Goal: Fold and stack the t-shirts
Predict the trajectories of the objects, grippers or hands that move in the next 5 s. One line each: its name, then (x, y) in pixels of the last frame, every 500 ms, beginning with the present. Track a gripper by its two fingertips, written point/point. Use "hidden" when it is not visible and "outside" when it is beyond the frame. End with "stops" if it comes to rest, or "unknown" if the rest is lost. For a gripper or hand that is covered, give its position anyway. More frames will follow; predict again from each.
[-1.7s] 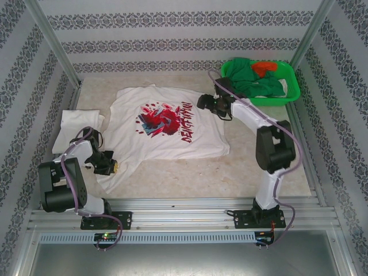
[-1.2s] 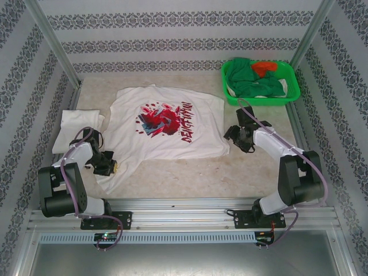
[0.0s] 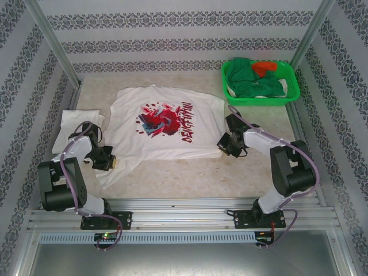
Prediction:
white t-shirt with red print: (158, 128) (159, 128) (159, 129) (161, 128) (165, 125) (167, 123) stops
robot's left gripper: (115, 163)/(115, 163) (114, 166)/(114, 166) (114, 168)/(114, 167) (109, 162)/(109, 162) (109, 131)/(109, 131) (123, 113)/(123, 113) (123, 114)/(123, 114) (126, 116)/(128, 115) (120, 120)/(135, 110) (110, 132)/(115, 124) (110, 130)/(115, 122)
robot's right gripper: (229, 147)/(229, 147) (227, 146)/(233, 151) (227, 152)/(229, 154) (232, 151)/(232, 151) (235, 136)/(235, 136) (232, 132)/(232, 132) (233, 129)/(233, 129) (230, 128)/(235, 132) (218, 117)/(229, 124) (214, 118)/(225, 125) (217, 121)/(227, 127)

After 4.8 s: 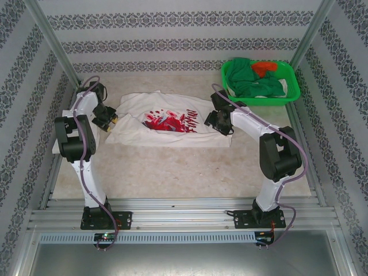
white t-shirt with red print: (168, 122) (168, 122) (168, 122) (169, 122) (169, 122) (169, 122) (169, 122) (173, 125) (175, 128) (174, 131) (170, 136)
robot's left gripper: (110, 128)/(115, 122) (112, 130)/(114, 126) (113, 125)/(113, 125) (132, 106)/(132, 106) (147, 102)/(147, 102) (154, 109)/(161, 95) (121, 139)/(128, 127) (114, 158)/(122, 146) (117, 135)/(122, 127) (122, 140)/(125, 134) (115, 164)/(119, 157)
robot's right gripper: (216, 120)/(227, 126) (217, 121)/(227, 127) (217, 120)/(227, 127) (217, 120)/(227, 127) (217, 120)/(227, 127) (216, 118)/(226, 125) (208, 117)/(218, 123) (210, 135)/(221, 140) (208, 132)/(220, 137) (207, 133)/(218, 137) (207, 140)/(219, 144)

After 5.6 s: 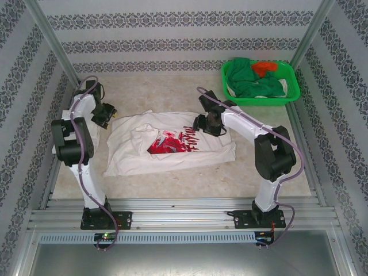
white t-shirt with red print: (167, 143) (167, 143) (167, 143) (167, 143) (167, 144) (166, 141) (165, 139) (168, 145) (170, 154) (169, 158) (169, 159)
robot's left gripper: (110, 124)/(115, 116) (120, 124)/(124, 117) (123, 123)/(123, 123) (123, 125)/(123, 125) (123, 125)/(123, 125) (123, 120)/(123, 120) (120, 109)/(120, 108) (118, 129)/(119, 129) (117, 147)/(117, 147) (118, 164)/(118, 164) (116, 170)/(119, 167)
robot's right gripper: (203, 124)/(215, 128) (208, 122)/(220, 127) (215, 106)/(225, 111) (214, 108)/(223, 112) (213, 119)/(213, 119) (214, 113)/(214, 113) (221, 108)/(221, 108) (228, 120)/(228, 120) (226, 135)/(226, 135) (226, 144)/(226, 144) (220, 139)/(229, 143)

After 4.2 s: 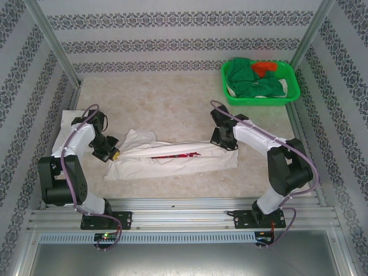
robot's left gripper: (117, 156)/(117, 156) (118, 168)/(118, 168) (112, 166)/(119, 159) (118, 137)/(130, 126) (126, 137)/(134, 131) (133, 136)/(133, 136) (130, 144)/(130, 144) (132, 173)/(133, 173) (132, 170)/(132, 170) (134, 150)/(134, 150) (133, 149)/(133, 149)
robot's right gripper: (227, 139)/(227, 139) (225, 146)/(225, 146) (222, 130)/(233, 135) (217, 125)/(228, 131) (216, 125)/(228, 130) (216, 125)/(227, 130) (209, 120)/(220, 125) (173, 121)/(187, 121) (165, 144)/(177, 140) (159, 134)/(171, 130) (147, 131)/(149, 130)

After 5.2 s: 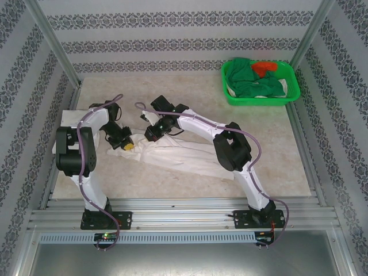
white t-shirt with red print: (174, 155) (174, 154) (174, 154) (174, 154) (175, 153) (174, 149) (170, 139) (170, 136) (175, 132) (195, 126) (201, 125)
robot's left gripper: (132, 147)/(133, 147) (127, 136)/(127, 136) (130, 135)/(130, 135) (121, 134)/(135, 126) (136, 142)/(140, 140) (136, 128)/(145, 123) (138, 112)/(153, 103) (108, 111)/(127, 100) (108, 130)/(127, 119) (128, 116)/(146, 110) (139, 114)/(156, 112)
robot's right gripper: (150, 133)/(150, 133) (159, 137)/(159, 137) (162, 135)/(162, 135) (161, 132)/(171, 128) (159, 139)/(163, 137) (186, 134)/(196, 131) (189, 130)/(200, 128) (153, 106)/(164, 105) (147, 108)/(156, 109) (187, 90)/(197, 95) (197, 94)/(210, 98)

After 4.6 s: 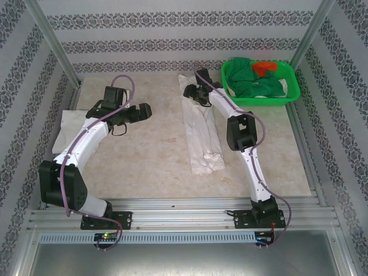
white t-shirt with red print: (201, 125) (201, 125) (201, 125) (201, 125) (201, 127) (198, 127) (196, 124) (195, 120) (194, 115) (194, 111) (194, 107)
robot's left gripper: (132, 116)/(150, 111) (141, 116)/(157, 115) (146, 116)/(161, 123) (140, 123)/(155, 130) (139, 122)/(155, 130) (138, 121)/(154, 130) (138, 124)/(153, 132) (138, 125)/(153, 133) (139, 126)/(154, 135) stops
robot's right gripper: (193, 90)/(204, 95) (201, 100)/(215, 104) (200, 155)/(210, 142) (209, 167)/(213, 152) (207, 167)/(209, 161) (205, 166)/(205, 166) (197, 150)/(197, 149) (196, 133)/(196, 132) (193, 120)/(193, 120) (193, 109)/(193, 108) (194, 103)/(194, 103)

